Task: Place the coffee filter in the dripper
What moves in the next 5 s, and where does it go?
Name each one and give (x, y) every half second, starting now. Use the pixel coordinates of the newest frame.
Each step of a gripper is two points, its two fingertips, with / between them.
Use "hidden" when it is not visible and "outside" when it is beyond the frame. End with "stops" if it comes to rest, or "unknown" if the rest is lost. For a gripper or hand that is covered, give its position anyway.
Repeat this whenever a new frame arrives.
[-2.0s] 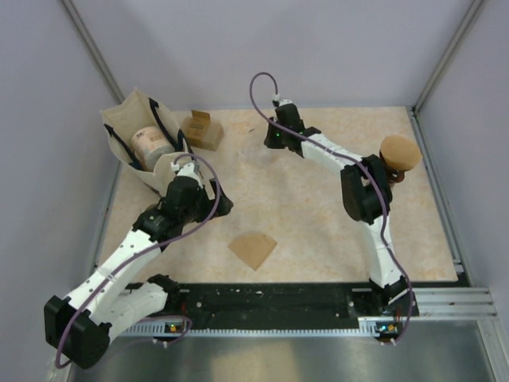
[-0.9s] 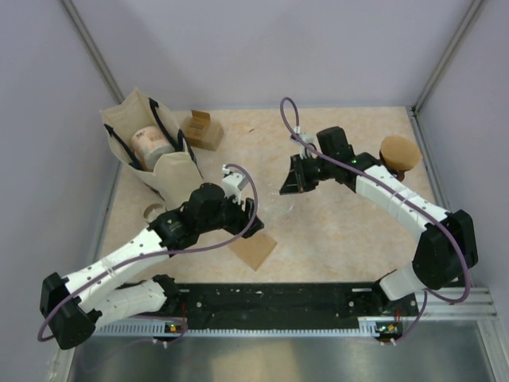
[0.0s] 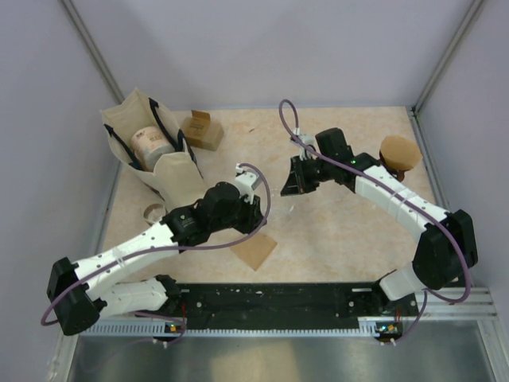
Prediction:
clear glass dripper: (278, 203) (266, 200) (233, 172) (180, 163) (146, 176) (150, 187) (146, 189) (143, 191) (142, 193) stops
robot's left gripper: (260, 217)/(265, 220) (253, 212)/(257, 214) (227, 200)/(232, 202) (174, 173)/(179, 172) (154, 207)/(160, 205) (156, 210)/(161, 207) (153, 214)/(158, 211) (149, 209)/(153, 206) (151, 208)/(155, 205) (153, 211)/(158, 208) (147, 225)/(170, 209)
robot's right gripper: (281, 194)/(282, 194) (273, 190)/(284, 186) (279, 169)/(301, 162) (285, 166)/(308, 160) (285, 169)/(308, 163) (286, 172)/(309, 167) stops

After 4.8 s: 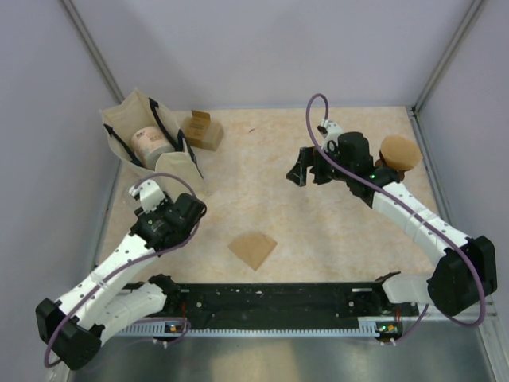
brown paper coffee filter: (253, 249) (253, 249) (253, 249) (253, 249) (253, 250) (254, 251) (255, 253) (258, 255) (261, 210) (264, 180) (267, 173)
robot's left gripper: (152, 221)/(164, 212) (154, 224)/(181, 208) (182, 231)/(208, 221) (226, 247)/(248, 244) (235, 258)/(255, 255) (238, 255)/(258, 252) (240, 254)/(259, 250) (238, 254)/(258, 250) (230, 222)/(247, 222) (230, 206)/(248, 203) (237, 186)/(252, 180)
robot's right gripper: (288, 175)/(310, 170) (288, 175)/(310, 170) (286, 180)/(304, 181) (257, 230)/(272, 224) (258, 236)/(271, 232) (258, 240)/(266, 239) (259, 242)/(264, 242) (265, 247)/(265, 247) (273, 210)/(273, 209) (275, 184)/(275, 184) (278, 178)/(278, 178)

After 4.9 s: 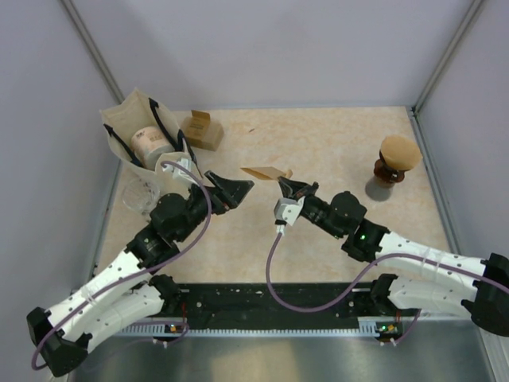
brown paper coffee filter: (266, 173) (268, 172) (267, 172) (265, 175) (265, 186) (265, 184) (264, 183) (263, 183) stops
robot's left gripper: (236, 188)/(252, 181) (244, 187)/(258, 179) (247, 187)/(260, 179) (248, 187)/(260, 179) (244, 190)/(256, 180) (237, 190)/(247, 181) (240, 195)/(250, 185) stops
robot's right gripper: (278, 178)/(278, 178) (279, 177)/(280, 177) (278, 179)/(278, 179) (272, 187)/(273, 187) (272, 190)/(272, 190) (274, 188)/(274, 187) (274, 186)/(274, 186) (273, 186)/(273, 186) (271, 187)/(271, 187) stops

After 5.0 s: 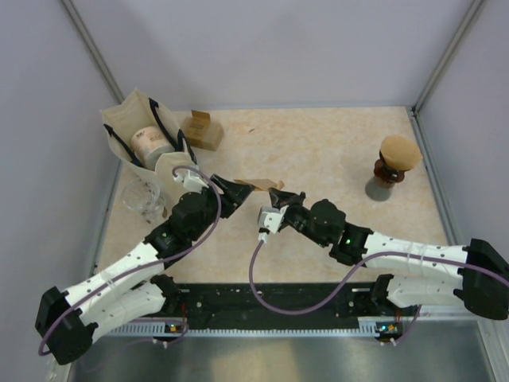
brown paper coffee filter: (259, 185) (258, 187) (257, 189) (255, 194) (252, 201) (261, 209) (267, 210) stops
robot's left gripper: (244, 195)/(253, 185) (245, 193)/(253, 184) (252, 188)/(253, 186) (248, 189)/(248, 189) (249, 197)/(249, 197) (257, 207)/(257, 207) (262, 209)/(262, 209) (263, 208)/(263, 208) (260, 209)/(274, 206) (266, 207)/(267, 207) (261, 212)/(262, 212)
robot's right gripper: (269, 189)/(269, 189) (267, 193)/(267, 193) (266, 196)/(266, 195) (262, 207)/(281, 179) (263, 210)/(284, 189) (266, 208)/(278, 197) (271, 205)/(278, 200) (276, 201)/(277, 200) stops

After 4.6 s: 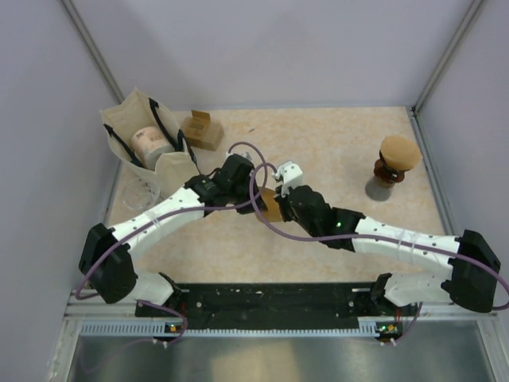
brown paper coffee filter: (270, 205) (270, 208) (269, 211) (267, 213) (265, 212) (266, 212) (258, 210) (232, 200) (199, 190) (166, 180) (155, 187)
robot's left gripper: (265, 208)/(265, 208) (261, 212)/(262, 212) (255, 216)/(262, 215) (253, 213)/(263, 211) (255, 211)/(255, 211) (257, 210)/(257, 210) (254, 208)/(254, 208) (237, 208)/(237, 208) (181, 182)/(181, 182) (146, 178)/(146, 178) (137, 196)/(137, 196)
robot's right gripper: (278, 197)/(278, 197) (279, 199)/(279, 199) (278, 202)/(278, 202) (277, 203)/(278, 203) (272, 209)/(278, 204) (267, 208)/(279, 198) (267, 207)/(281, 195) (266, 197)/(290, 177) (282, 195)/(310, 180) (286, 195)/(314, 181) (286, 195)/(315, 181)

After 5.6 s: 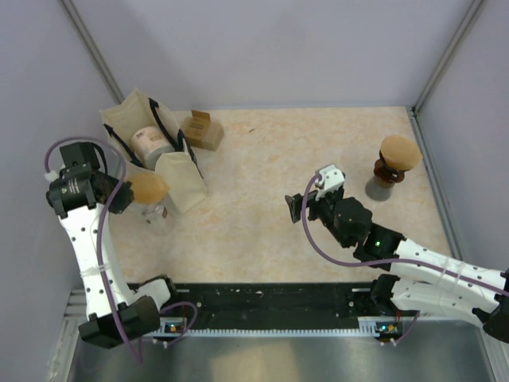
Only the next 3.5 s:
robot's left gripper: (130, 200)/(131, 199) (112, 206)/(124, 182) (116, 197)/(134, 168) (127, 193)/(144, 167) (130, 191)/(146, 166) (133, 194)/(149, 169) (122, 181)/(141, 156) (192, 171)/(219, 160)
robot's right gripper: (287, 195)/(315, 181) (287, 195)/(316, 181) (290, 196)/(318, 184) (290, 197)/(318, 185) (289, 198)/(318, 185) (290, 197)/(318, 185) (291, 197)/(320, 186) (316, 182)/(345, 185)

